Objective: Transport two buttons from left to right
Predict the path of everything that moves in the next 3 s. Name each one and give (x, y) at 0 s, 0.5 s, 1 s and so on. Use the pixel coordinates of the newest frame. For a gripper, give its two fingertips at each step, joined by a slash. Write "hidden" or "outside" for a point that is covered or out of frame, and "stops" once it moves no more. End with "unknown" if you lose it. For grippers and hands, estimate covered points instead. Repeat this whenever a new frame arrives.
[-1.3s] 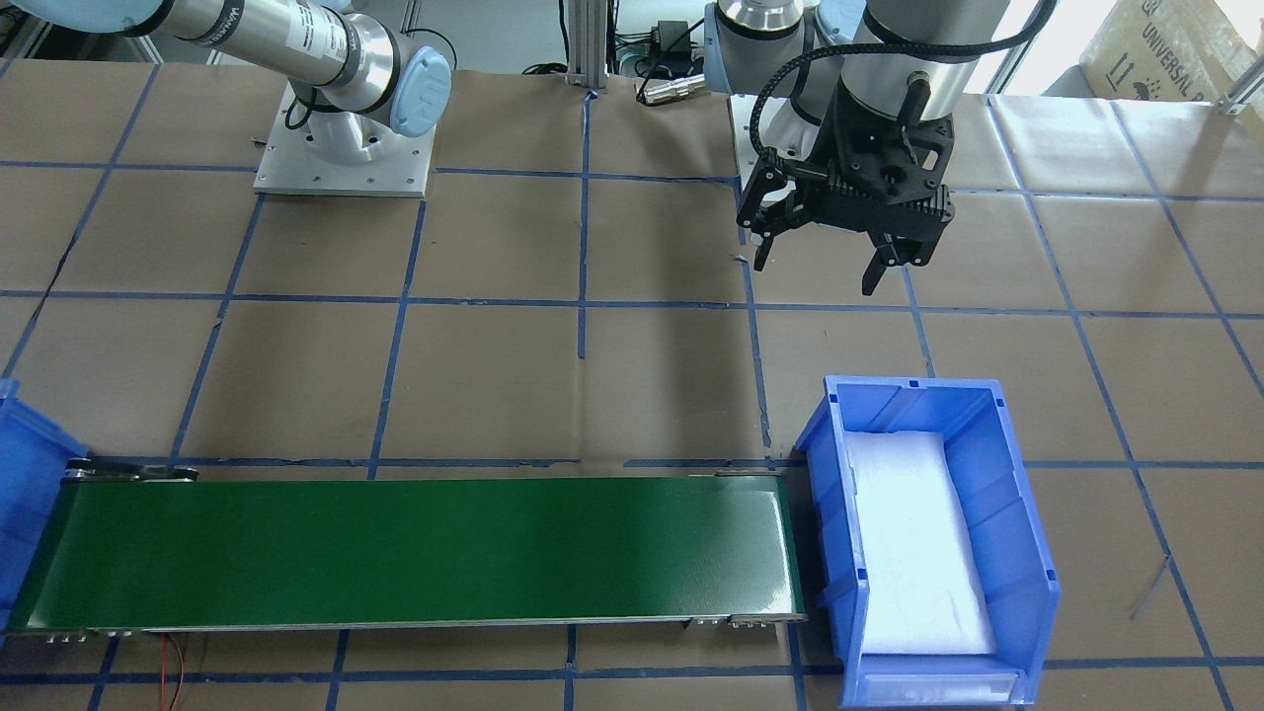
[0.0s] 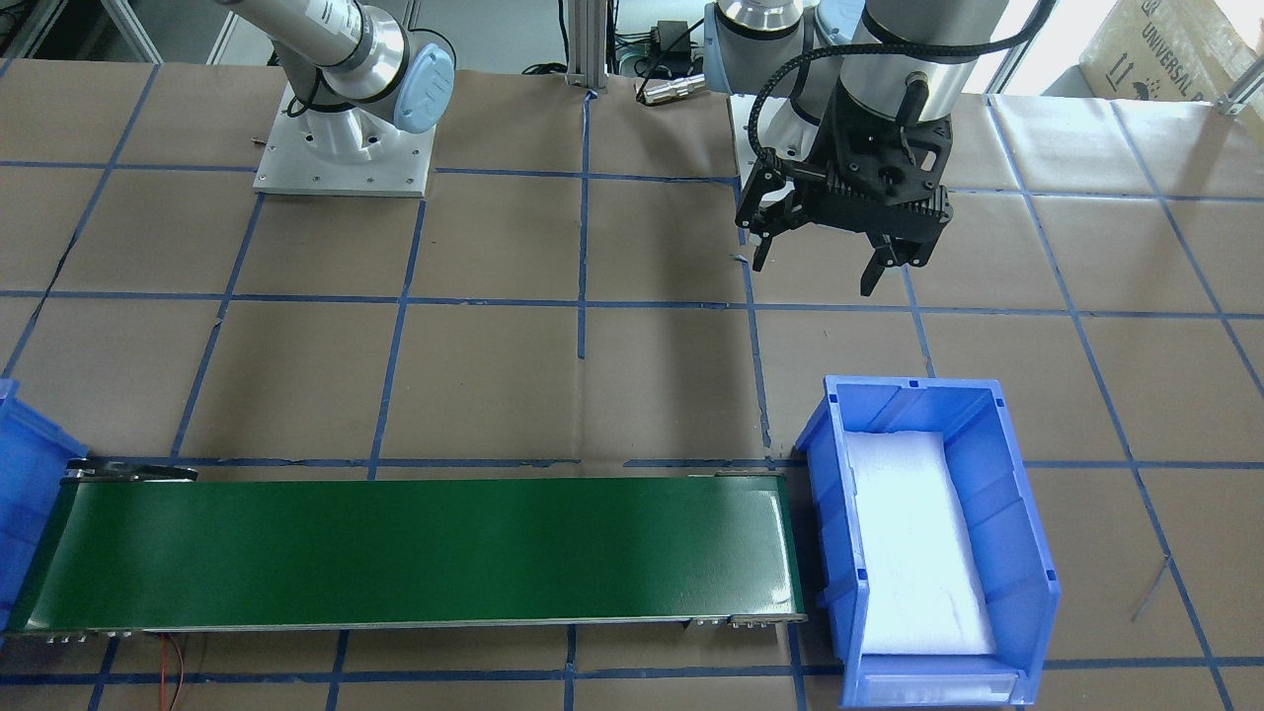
robot's left gripper: (857, 289)/(761, 262) (856, 288)/(760, 262) (857, 288)/(761, 261) (861, 272)/(765, 249) stops
robot's right gripper: outside (49, 387)/outside (308, 286)/(236, 361) (368, 235)/(269, 279) (359, 221)/(249, 228) (322, 220)/(215, 211) (316, 215)/(208, 204)

